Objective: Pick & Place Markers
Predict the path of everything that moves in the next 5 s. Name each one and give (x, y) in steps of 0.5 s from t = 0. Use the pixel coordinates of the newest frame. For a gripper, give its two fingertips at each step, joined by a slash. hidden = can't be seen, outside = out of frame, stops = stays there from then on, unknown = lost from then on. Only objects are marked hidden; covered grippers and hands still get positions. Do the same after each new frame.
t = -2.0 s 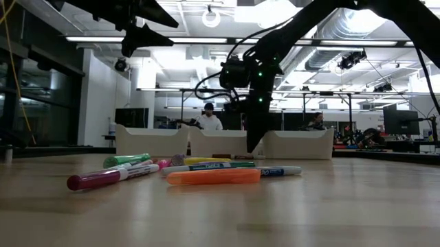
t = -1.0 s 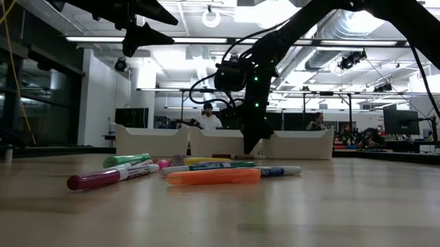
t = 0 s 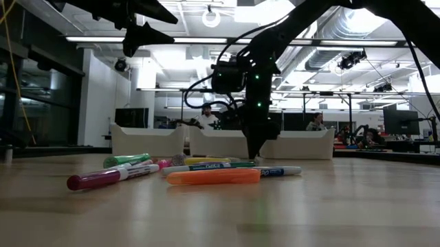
brown-capped marker: (232, 160) hidden hidden hidden hidden hidden hidden hidden hidden hidden (214, 28)
robot's left gripper: (174, 40)/(177, 22) (172, 44)/(174, 25) (158, 46)/(159, 29) (152, 45)/(152, 28) (149, 48)/(150, 31) (142, 43)/(142, 25) (141, 42)/(141, 24) (141, 42)/(141, 24) (141, 42)/(141, 24) (152, 40)/(154, 22) (186, 19)/(189, 1)
robot's right gripper: (250, 157)/(250, 157) (245, 136)/(245, 136) (213, 119)/(220, 123) (203, 120)/(214, 126) (204, 139)/(215, 141) (206, 162)/(216, 162) (219, 178)/(224, 177) (222, 178)/(223, 178) (227, 149)/(228, 149) (222, 90)/(222, 91) (223, 24)/(224, 25)

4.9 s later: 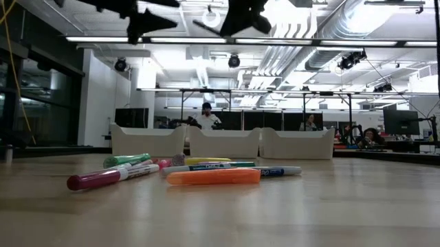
brown-capped marker: (214, 32) (217, 14) (219, 1) (215, 2) (211, 3) (209, 5) (206, 14) (189, 60) (162, 104) (154, 116) (146, 129)
robot's left gripper: (179, 23)/(182, 5) (203, 11)/outside (206, 6)/outside (207, 4)/outside outside outside (210, 3)/(210, 1) (194, 60)/(195, 58) (167, 100)/(168, 100) (158, 109)/(158, 109) (145, 132)/(145, 132)
robot's right gripper: (222, 34)/(223, 34) (221, 1)/(221, 2) outside outside outside (209, 1)/(209, 1) (220, 5)/(223, 10) (258, 23)/(263, 27) (261, 27)/(267, 30) (262, 32)/(268, 35) (263, 33)/(269, 35)

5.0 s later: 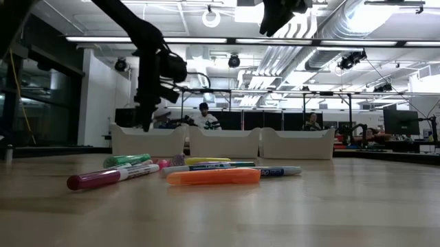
robot's left gripper: (145, 132)/(145, 132) (139, 138)/(139, 138) (136, 137)/(134, 138) (121, 124)/(122, 123) (131, 94)/(134, 94) (135, 72)/(141, 70) (153, 103)/(165, 99) (169, 143)/(181, 140) (177, 142)/(189, 139) (176, 145)/(188, 143) (175, 164)/(188, 162)
robot's right gripper: (263, 33)/(269, 35) (262, 33)/(268, 36) (262, 32)/(268, 36) (263, 33)/(268, 36) (266, 34)/(271, 37) (286, 59)/(290, 59) (307, 83)/(311, 85) stops

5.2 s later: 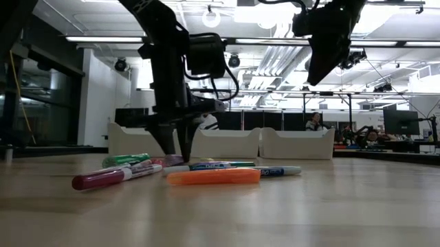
purple highlighter: (175, 161) (179, 156) (216, 120) (252, 66) (280, 27) (285, 20) (284, 20) (284, 20) (284, 22) (288, 47) (292, 80)
green highlighter: (126, 161) (94, 161) (61, 161) (38, 161) (29, 161) (43, 161) (47, 161) (40, 161) (33, 161) (42, 161) (46, 161)
white marker with black label: (109, 171) (94, 171) (81, 173) (74, 173) stops
pink highlighter: (157, 164) (148, 164) (148, 164) (146, 164) stops
robot's left gripper: (169, 165)/(181, 164) (173, 164)/(178, 163) (220, 121)/(224, 120) (247, 71)/(250, 69) (283, 26)/(286, 22) (286, 21)/(289, 17) (286, 21)/(289, 17) (286, 21)/(289, 17) (284, 24)/(290, 17) (271, 35)/(280, 26) (221, 55)/(227, 49)
robot's right gripper: (309, 82)/(312, 85) (310, 82)/(313, 85) (299, 76)/(302, 79) (303, 60)/(306, 67) (297, 24)/(296, 37) (284, 21)/(283, 34) (276, 23)/(276, 36) (277, 22)/(276, 26) (276, 27)/(276, 31) (278, 52)/(279, 55) (297, 89)/(298, 90)

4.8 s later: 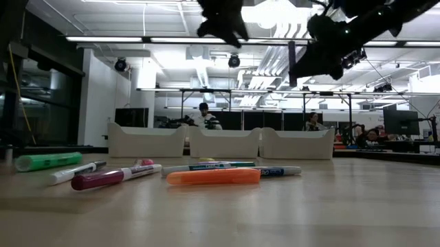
purple highlighter: (292, 64) (293, 104) (294, 123) hidden hidden hidden hidden hidden hidden hidden hidden
green highlighter: (49, 161) (43, 161) (35, 161) (41, 161) (46, 161) (39, 161) (42, 161) (43, 161) (41, 161) (46, 160) (60, 157)
robot's left gripper: (238, 46)/(245, 39) (219, 51)/(224, 45) (204, 45)/(207, 39) (201, 47)/(204, 41) (186, 45)/(188, 39) (139, 67)/(143, 64) (59, 105)/(76, 104) (38, 138)/(59, 138) (35, 151)/(57, 153) (28, 172)/(50, 176) (34, 175)/(41, 176)
robot's right gripper: (288, 74)/(289, 75) (297, 113)/(298, 113) (305, 130)/(305, 129) (310, 135)/(308, 132) (311, 135)/(309, 130) (304, 120)/(304, 116) (301, 109)/(301, 105) stops

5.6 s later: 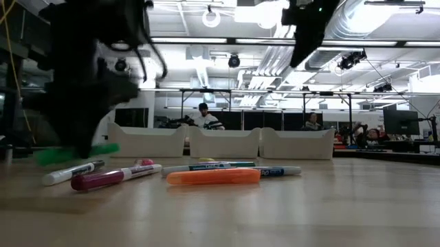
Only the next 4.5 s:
green highlighter: (77, 153) (158, 98) (206, 54) (220, 40) (220, 40) (219, 40) (220, 40) (223, 45) (239, 84) (270, 89)
robot's left gripper: (79, 155)/(84, 155) (175, 90)/(179, 87) (218, 53)/(220, 48) (224, 43)/(227, 38) (225, 43)/(227, 37) (225, 41)/(227, 36) (225, 41)/(228, 35) (221, 49)/(229, 29) (184, 56)/(192, 43) (161, 70)/(168, 61)
robot's right gripper: (291, 66)/(292, 68) (280, 50)/(281, 57) (256, 21)/(256, 36) (242, 7)/(240, 26) (217, 10)/(216, 29) (217, 21)/(216, 33) (217, 21)/(217, 27) (218, 29)/(218, 35) (229, 71)/(230, 75) (261, 83)/(261, 84)

